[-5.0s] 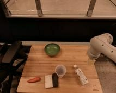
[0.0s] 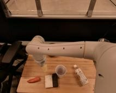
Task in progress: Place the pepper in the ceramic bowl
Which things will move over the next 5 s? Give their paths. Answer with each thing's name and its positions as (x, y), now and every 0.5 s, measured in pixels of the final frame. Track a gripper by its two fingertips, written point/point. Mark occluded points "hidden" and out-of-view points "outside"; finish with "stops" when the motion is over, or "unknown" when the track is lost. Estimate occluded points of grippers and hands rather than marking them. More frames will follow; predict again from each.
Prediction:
robot's right gripper: (46, 73)/(39, 65) (44, 75)/(37, 67) (43, 77)/(36, 69) (41, 78)/(35, 71) (41, 80)/(34, 73) (38, 81)/(30, 75) (39, 81)/(31, 75) (38, 81)/(31, 76) (38, 83)/(31, 78) stops

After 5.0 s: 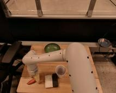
red pepper: (33, 81) (35, 78) (36, 75) (38, 73) (39, 70) (41, 67) (42, 64) (43, 61) (45, 59) (46, 56) (48, 53)
robot's right gripper: (38, 83)/(31, 78) (38, 82)/(31, 77) (35, 80)/(33, 79) (34, 78)/(34, 77) (34, 73)/(33, 73) (36, 66)/(36, 66) (39, 62)/(38, 62) (43, 58)/(42, 58) (46, 56)/(46, 55) (48, 54)/(47, 54) (50, 53)/(49, 52)

